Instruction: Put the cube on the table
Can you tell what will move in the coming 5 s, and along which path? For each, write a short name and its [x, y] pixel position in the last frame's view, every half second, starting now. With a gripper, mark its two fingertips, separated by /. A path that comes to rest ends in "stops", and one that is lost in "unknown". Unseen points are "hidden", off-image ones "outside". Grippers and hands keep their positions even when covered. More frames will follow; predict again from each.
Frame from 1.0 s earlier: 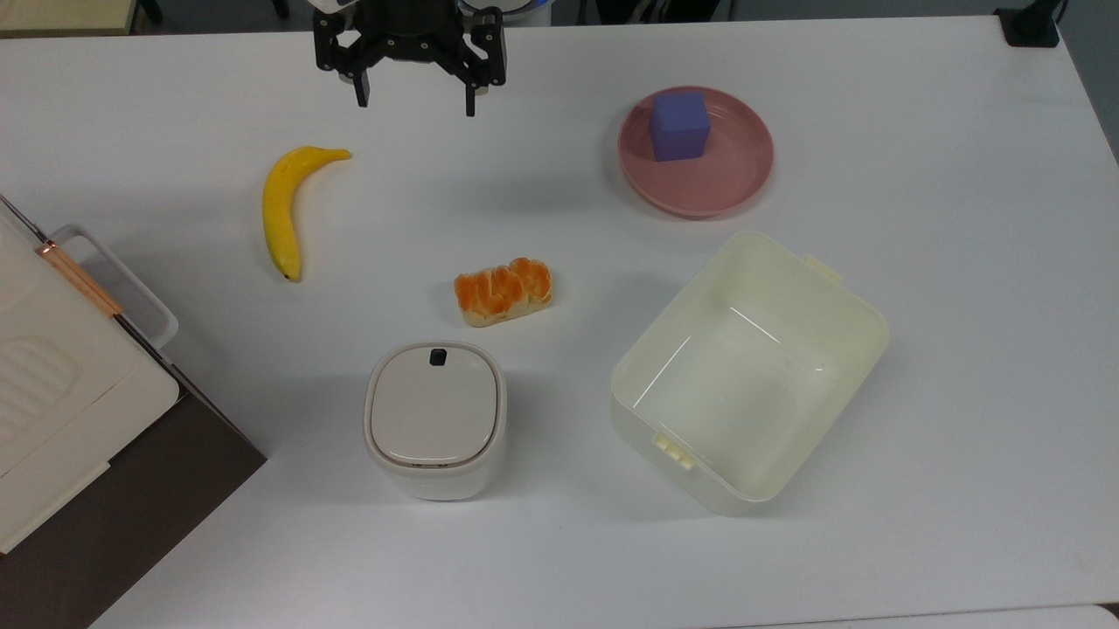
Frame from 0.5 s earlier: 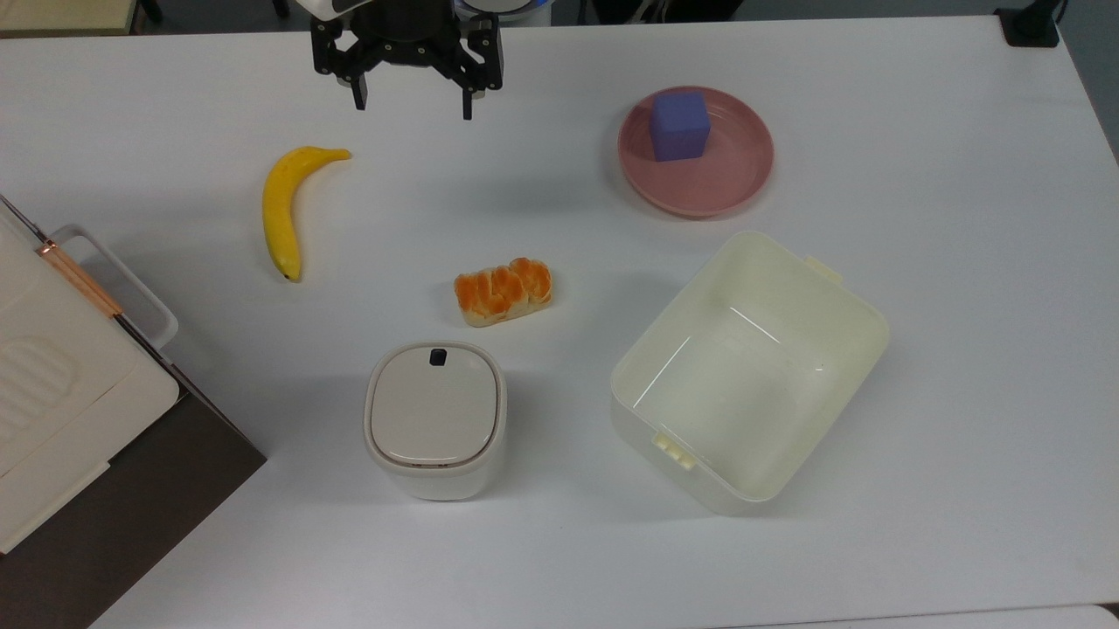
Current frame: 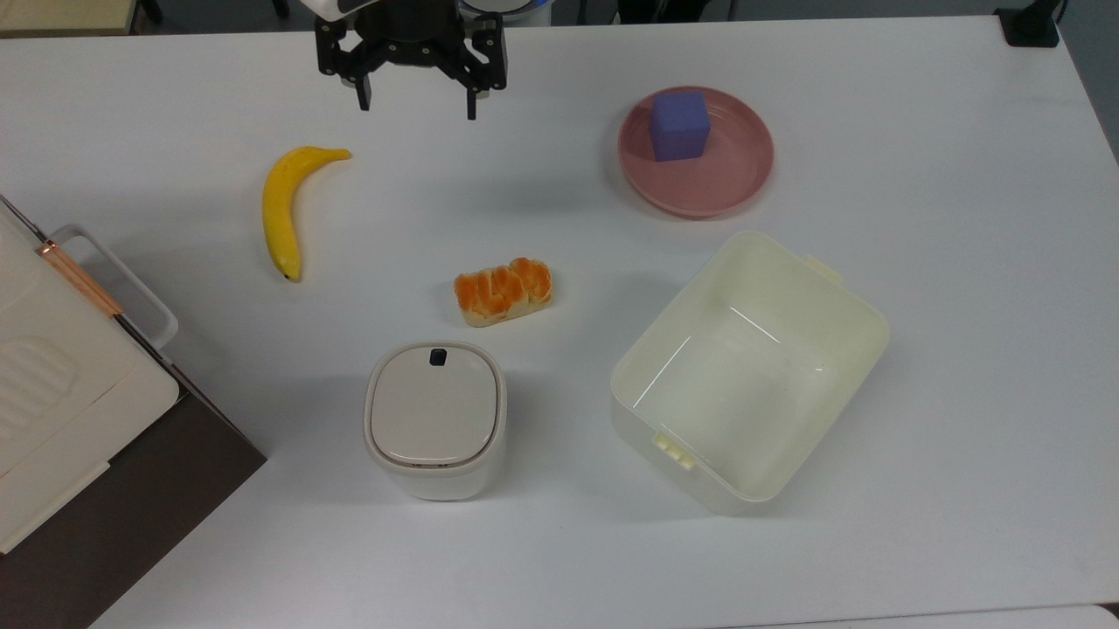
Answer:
purple cube: [680, 128] [680, 128] [680, 128] [680, 128] [680, 128] [683, 130] [629, 142] [522, 163] [467, 196] [455, 222] [455, 222]
gripper: [370, 102]/[467, 110] [496, 107]/[590, 104] [608, 61]/[687, 51] [630, 96]/[698, 81] [651, 112]/[717, 96] [666, 128]/[706, 120] [637, 126]/[678, 119] [468, 161]/[513, 152] [431, 193]/[497, 181] [385, 151]/[473, 142] [365, 78]/[461, 82]

